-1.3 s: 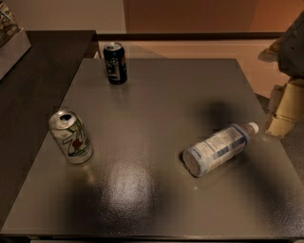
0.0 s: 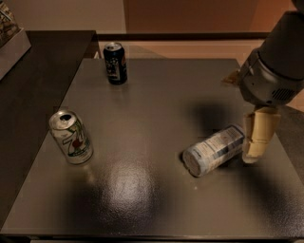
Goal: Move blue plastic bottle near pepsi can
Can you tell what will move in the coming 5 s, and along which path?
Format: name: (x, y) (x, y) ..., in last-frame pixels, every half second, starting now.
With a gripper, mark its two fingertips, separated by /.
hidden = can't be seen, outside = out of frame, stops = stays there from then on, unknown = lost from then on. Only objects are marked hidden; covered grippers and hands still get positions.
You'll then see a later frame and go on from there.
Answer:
blue-labeled plastic bottle: (219, 149) (219, 149) (219, 149) (219, 149) (219, 146) (211, 131) (198, 113) (186, 100) (173, 92) (165, 87) (157, 84)
robot gripper: (248, 161)/(222, 81) (248, 171)/(214, 95) (248, 180)/(206, 110) (233, 168)/(209, 126) (226, 159)/(212, 130) (216, 144)/(205, 115) (204, 126)/(194, 99) (192, 112)/(184, 87) (179, 103)/(173, 79) (170, 98)/(165, 75) (162, 95)/(158, 72)

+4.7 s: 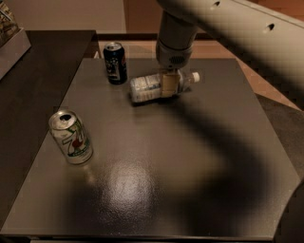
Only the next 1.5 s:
blue-labeled plastic bottle: (162, 85) (155, 84) (152, 83) (151, 82)
robot gripper: (167, 96)/(162, 74) (160, 94)/(156, 72) (156, 94)/(152, 71) (154, 92)/(151, 70)

